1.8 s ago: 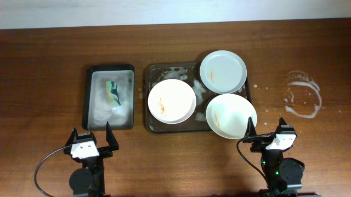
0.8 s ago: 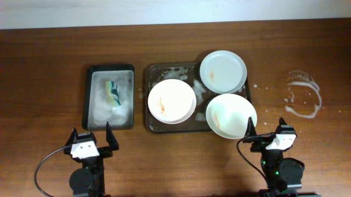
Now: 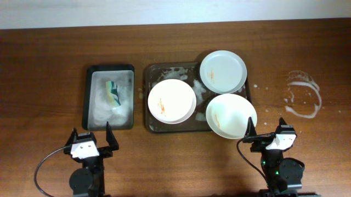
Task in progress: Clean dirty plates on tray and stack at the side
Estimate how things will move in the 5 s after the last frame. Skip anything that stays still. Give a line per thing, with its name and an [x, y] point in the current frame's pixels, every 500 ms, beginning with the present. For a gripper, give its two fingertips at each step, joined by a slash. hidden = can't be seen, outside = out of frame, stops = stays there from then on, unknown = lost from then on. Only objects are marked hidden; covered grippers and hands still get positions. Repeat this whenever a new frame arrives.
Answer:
left gripper: [74, 128]/[108, 122] [74, 128]/[108, 122] [76, 127]/[109, 121] [88, 120]/[118, 120] [103, 99]/[122, 104] [118, 69]/[119, 77] [120, 65]/[119, 77] [118, 76]/[118, 86] [114, 86]/[119, 92] [109, 96]/[119, 97] [105, 91]/[116, 91]
right gripper: [250, 117]/[281, 118] [250, 117]/[281, 118] [250, 117]/[281, 118] [248, 116]/[279, 115] [244, 115]/[274, 110] [238, 107]/[253, 97] [220, 96]/[216, 81] [199, 93]/[199, 79] [196, 94]/[196, 81] [194, 95]/[194, 82] [194, 96]/[194, 83]

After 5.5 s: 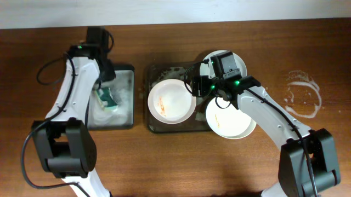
green and yellow sponge: [106, 99] [104, 103] [103, 106] [103, 106] [104, 106] [104, 107] [104, 107] [105, 105] [108, 98] [112, 91] [112, 89]
left gripper: [100, 83]/[111, 82] [97, 95]/[109, 91] [95, 103]/[108, 98] [96, 105]/[109, 99] [96, 104]/[109, 99] [97, 104]/[109, 100] [98, 107]/[110, 103] [98, 106]/[110, 103] [102, 98]/[114, 96] [106, 90]/[118, 89] [106, 88]/[119, 88]

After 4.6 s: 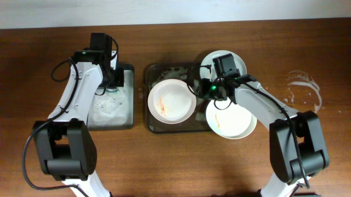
green and yellow sponge: [112, 89] [112, 89] [112, 89] [113, 89] [117, 91] [136, 95] [168, 103] [168, 101] [167, 101] [167, 101] [164, 101]
left gripper: [106, 88]/[119, 88] [106, 88]/[119, 88] [106, 88]/[119, 88] [107, 88]/[119, 88] [111, 89]/[124, 89] [130, 93]/[143, 94] [163, 100]/[175, 102] [162, 99]/[174, 102] [162, 99]/[173, 101] [162, 99]/[174, 100] [158, 98]/[170, 99]
right gripper: [197, 98]/[197, 86] [195, 100]/[195, 89] [193, 101]/[193, 91] [191, 102]/[191, 94] [190, 102]/[191, 97] [191, 102]/[191, 98] [193, 100]/[193, 96] stops

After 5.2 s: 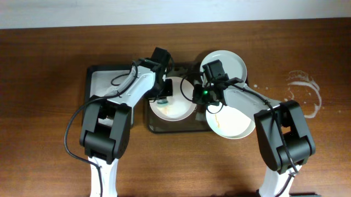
green and yellow sponge: [162, 102] [170, 98] [164, 102] [172, 101] [162, 103] [166, 103] [169, 103] [165, 104] [162, 107] [169, 103] [162, 102]
left gripper: [156, 100]/[168, 101] [164, 96]/[176, 97] [158, 100]/[170, 101] [166, 99]/[178, 100] [156, 101]/[168, 102] [160, 100]/[172, 102] [163, 100]/[175, 101] [159, 102]/[171, 102] [156, 105]/[168, 104] [163, 100]/[175, 101] [156, 99]/[168, 100]

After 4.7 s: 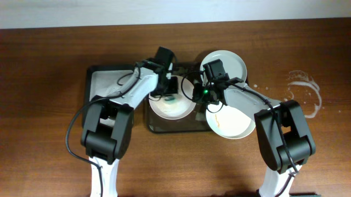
green and yellow sponge: [169, 99] [157, 104] [169, 101] [172, 105] [172, 107] [164, 106] [171, 104] [165, 98] [163, 88] [157, 82] [156, 77]
pale pink plate: [172, 97] [172, 98] [172, 98] [172, 99] [173, 99] [172, 99] [173, 99] [172, 98] [173, 100] [202, 76] [232, 55]
left gripper: [163, 96]/[175, 97] [151, 101]/[163, 102] [163, 99]/[175, 100] [166, 102]/[178, 103] [166, 104]/[178, 105] [159, 103]/[171, 104] [165, 102]/[177, 103] [159, 95]/[171, 96] [157, 86]/[169, 86] [151, 81]/[161, 77] [150, 77]/[160, 72]
right gripper: [193, 99]/[193, 94] [192, 99]/[192, 95] [192, 99]/[192, 95] [193, 99]/[193, 95] [193, 99]/[193, 95] [193, 99]/[193, 95] [193, 99]/[193, 95] [193, 99]/[193, 94] [194, 101]/[194, 96] [221, 86]/[221, 81] [248, 70]/[248, 65]

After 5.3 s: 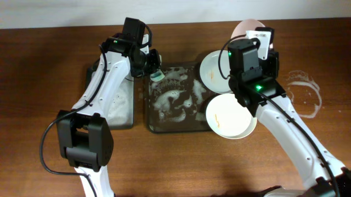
pale pink plate: [250, 44] [242, 47] [239, 44] [236, 41] [232, 46] [229, 51] [233, 52] [237, 53] [246, 56] [276, 69] [306, 82]
right gripper: [263, 61]/[263, 55] [255, 62]/[255, 57] [252, 60]/[252, 54] [250, 59]/[250, 53] [247, 62]/[247, 57] [245, 66]/[245, 60] [248, 67]/[248, 61] [251, 67]/[251, 62] [260, 70]/[260, 65] [291, 83]/[293, 79] [323, 96]/[325, 92]

